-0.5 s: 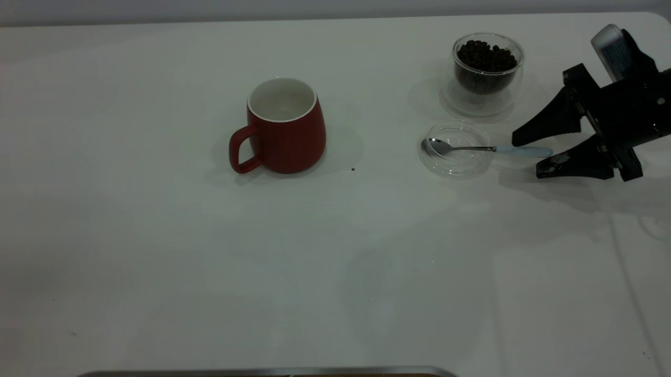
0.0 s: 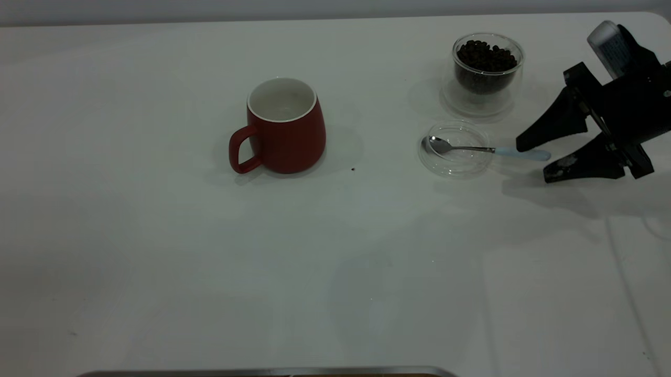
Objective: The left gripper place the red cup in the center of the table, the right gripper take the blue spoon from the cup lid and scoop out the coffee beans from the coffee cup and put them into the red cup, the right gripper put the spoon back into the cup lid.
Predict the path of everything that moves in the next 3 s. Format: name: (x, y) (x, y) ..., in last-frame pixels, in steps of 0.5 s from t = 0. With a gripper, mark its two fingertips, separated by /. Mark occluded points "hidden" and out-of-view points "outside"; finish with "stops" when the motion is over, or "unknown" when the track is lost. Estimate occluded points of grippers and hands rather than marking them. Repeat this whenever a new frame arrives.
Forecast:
robot's right gripper: (523, 141)/(548, 172) (545, 121)/(575, 149) outside outside outside outside outside

